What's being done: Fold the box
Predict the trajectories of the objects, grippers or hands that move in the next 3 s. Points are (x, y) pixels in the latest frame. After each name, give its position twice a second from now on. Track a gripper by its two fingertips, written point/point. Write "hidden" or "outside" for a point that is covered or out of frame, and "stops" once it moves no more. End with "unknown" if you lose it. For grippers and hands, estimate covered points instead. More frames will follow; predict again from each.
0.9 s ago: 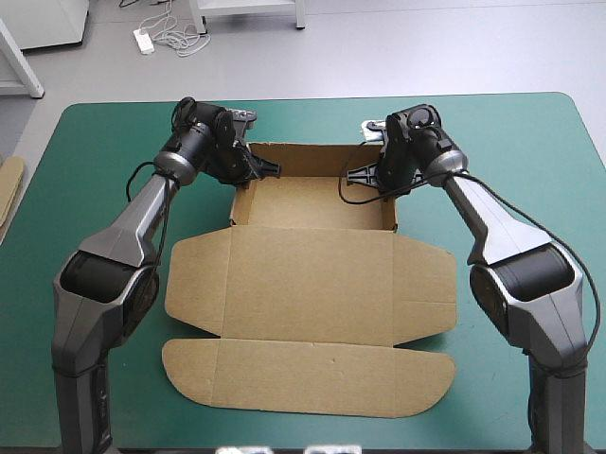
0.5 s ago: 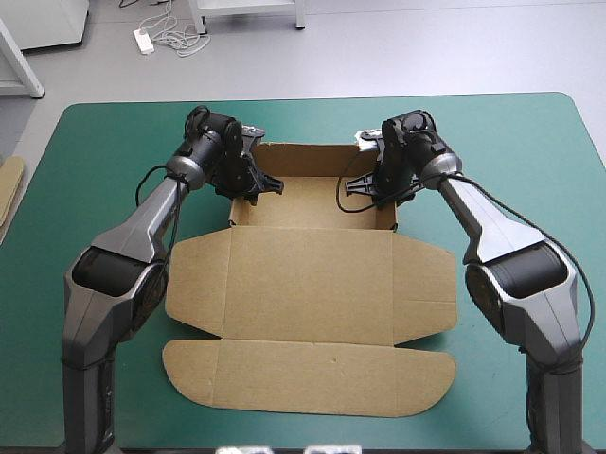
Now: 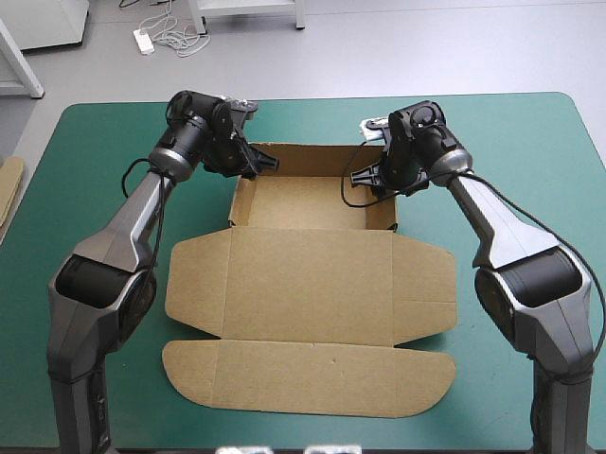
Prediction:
brown cardboard box with open lid: (311, 285) (311, 285) (314, 286) (390, 271) (460, 262) (473, 272) (474, 272)
left gripper: (233, 177)/(252, 179) (183, 119)/(208, 110) (110, 205)/(135, 198) (93, 218)/(117, 212) (80, 224)/(104, 220) (76, 225)/(99, 220) (78, 214)/(102, 209)
right gripper: (379, 199)/(397, 194) (380, 196)/(395, 193) (385, 197)/(392, 196) (472, 189)/(479, 188) (554, 189)/(561, 188) (577, 200)/(590, 198) (566, 195)/(587, 196)

